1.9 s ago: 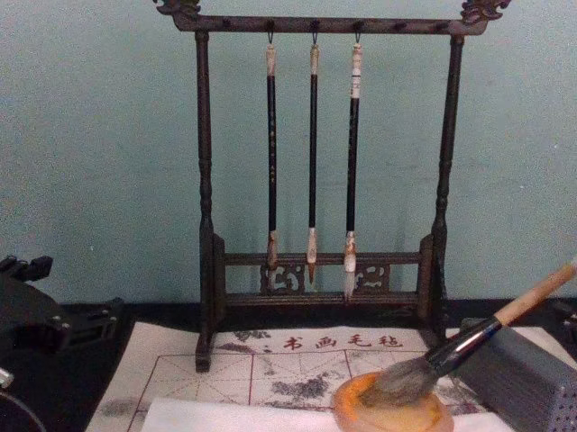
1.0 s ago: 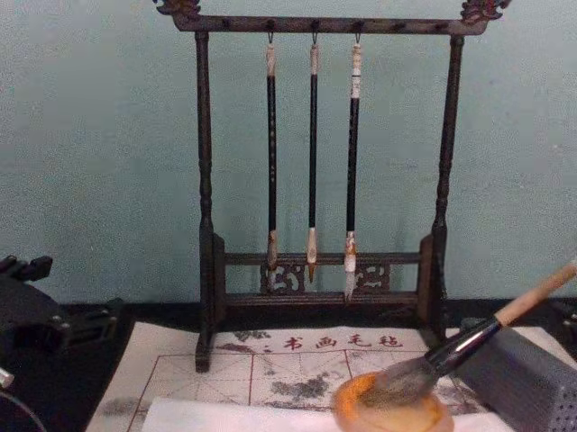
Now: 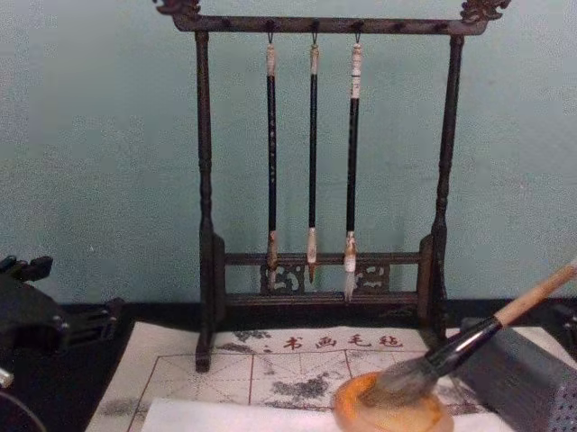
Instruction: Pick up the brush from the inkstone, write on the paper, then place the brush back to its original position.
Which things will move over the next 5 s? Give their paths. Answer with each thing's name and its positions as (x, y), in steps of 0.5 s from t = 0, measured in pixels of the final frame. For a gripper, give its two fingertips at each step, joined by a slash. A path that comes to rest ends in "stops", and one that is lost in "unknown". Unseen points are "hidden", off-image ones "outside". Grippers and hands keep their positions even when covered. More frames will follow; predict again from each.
robot's right gripper: (560, 310)/outside (557, 296)/outside (560, 279)/outside (565, 258)/outside (547, 255)/outside (526, 251)/(572, 302) (526, 253)/(571, 306) (529, 255)/(575, 308) (532, 260)/(569, 302) (543, 272)/(559, 290) (548, 276)/(557, 287)

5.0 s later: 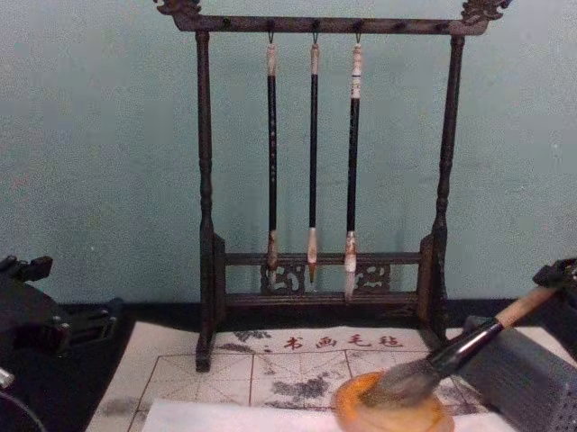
large calligraphy brush with wooden handle: (481, 331) (484, 327) (482, 290) (472, 251) (452, 238) (441, 234) stops
robot's right gripper: (548, 276)/(557, 287) (548, 268)/(557, 279) (540, 224)/(550, 234) (508, 172)/(520, 178) (472, 155)/(486, 157) (454, 151)/(468, 150) (453, 152)/(466, 151) (453, 152)/(467, 151) (454, 152)/(468, 151) (454, 152)/(468, 151) (457, 142)/(470, 141)

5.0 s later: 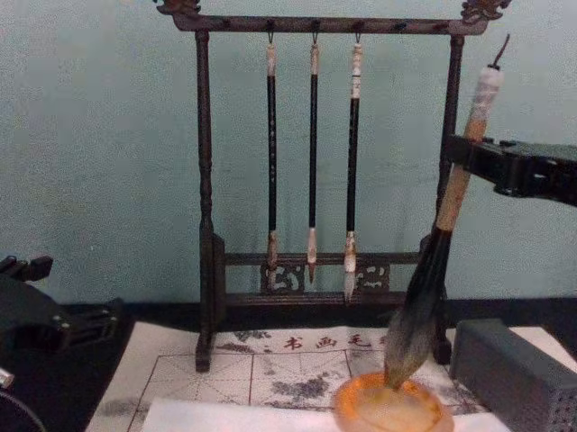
large calligraphy brush with wooden handle: (441, 231) (421, 282) (397, 316) (403, 334) (431, 337) (458, 323) (459, 266) (472, 245) (486, 261) (492, 278) (483, 289)
robot's right gripper: (457, 142)/(470, 141) (439, 176)/(453, 173) (403, 213)/(418, 209) (406, 229)/(420, 224) (436, 230)/(451, 225) (469, 227)/(483, 222) (476, 166)/(491, 164) (509, 154)/(521, 160) (534, 181)/(545, 190) (543, 207)/(554, 218) (532, 221)/(542, 232)

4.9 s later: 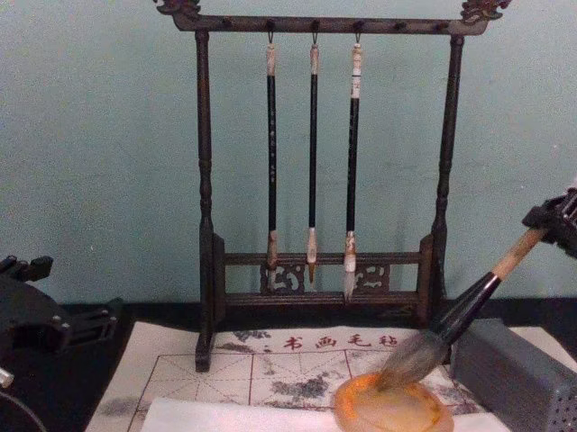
large calligraphy brush with wooden handle: (485, 285) (476, 302) (475, 315) (473, 324) (473, 327) (474, 327) (476, 331) (478, 336) stops
robot's right gripper: (537, 217)/(547, 228) (525, 237)/(535, 248) (528, 250)/(538, 261) (529, 261)/(539, 273) (531, 265)/(541, 277) (531, 264)/(541, 276) (518, 252)/(549, 287) (511, 242)/(559, 297) (519, 246)/(566, 303) (552, 264)/outside (564, 276)/outside

